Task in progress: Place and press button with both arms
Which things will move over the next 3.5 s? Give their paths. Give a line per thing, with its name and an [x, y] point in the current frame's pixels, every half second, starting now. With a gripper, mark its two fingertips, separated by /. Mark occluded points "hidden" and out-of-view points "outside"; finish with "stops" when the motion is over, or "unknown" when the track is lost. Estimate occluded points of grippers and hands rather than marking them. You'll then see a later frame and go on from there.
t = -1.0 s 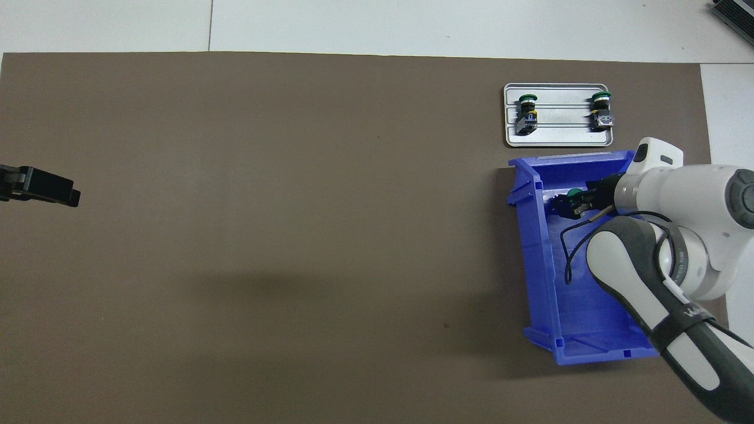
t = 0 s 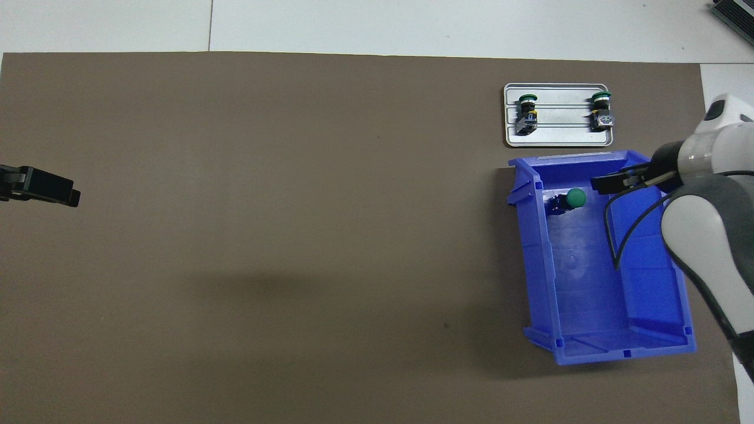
robot's right gripper: [668, 175]/[622, 182] [674, 179]/[623, 178] [686, 183]/[634, 181] [710, 168]/[654, 170] outside/[703, 176] [724, 187]/[663, 183] [723, 188]/[662, 185] [713, 187]/[652, 185]

